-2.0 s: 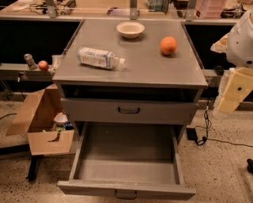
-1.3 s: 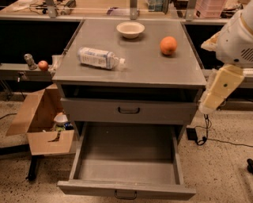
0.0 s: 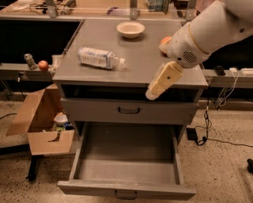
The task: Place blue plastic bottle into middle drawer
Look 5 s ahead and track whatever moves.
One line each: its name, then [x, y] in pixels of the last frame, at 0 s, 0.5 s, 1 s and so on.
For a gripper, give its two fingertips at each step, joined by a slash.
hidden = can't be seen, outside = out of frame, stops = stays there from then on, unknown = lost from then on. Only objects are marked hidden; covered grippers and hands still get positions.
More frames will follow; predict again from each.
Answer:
clear plastic bottle with blue and white label: [100, 58] [100, 58] [100, 58] [100, 58] [100, 58] [100, 58] [100, 58] [100, 58] [100, 58] [95, 59] [90, 57]
robot gripper with yellow fingers: [149, 97]/[160, 47] [134, 90]/[149, 47] [124, 84]/[139, 46] [117, 80]/[132, 45] [111, 78]/[129, 45] [107, 76]/[125, 45] [103, 75]/[121, 45] [100, 74]/[118, 45] [96, 73]/[114, 46] [94, 68]/[102, 53] [92, 63]/[99, 50]

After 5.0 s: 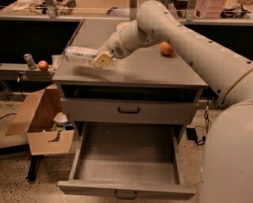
clear plastic bottle with blue and white label: [90, 57] [98, 52] [104, 55] [108, 65] [115, 83] [121, 101] [132, 126] [134, 135] [136, 144] [134, 145] [133, 147]
robot gripper with yellow fingers: [92, 63]/[99, 50] [102, 60]/[108, 43] [109, 64]/[115, 46] [114, 75]/[118, 55] [120, 92]/[124, 73] [127, 110]/[130, 91] [136, 136]/[140, 118] [137, 145]/[142, 128] [139, 154]/[144, 138] [135, 154]/[141, 140] [134, 156]/[140, 143]

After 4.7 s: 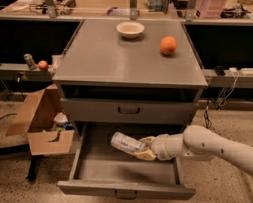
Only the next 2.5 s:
clear plastic bottle with blue and white label: [133, 145] [133, 148] [134, 151] [133, 154] [133, 159] [133, 163]
robot gripper with yellow fingers: [134, 154]/[140, 140] [134, 157]/[140, 144] [134, 159]/[140, 149] [132, 162]/[140, 151] [131, 167]/[144, 149] [130, 171]/[147, 146]

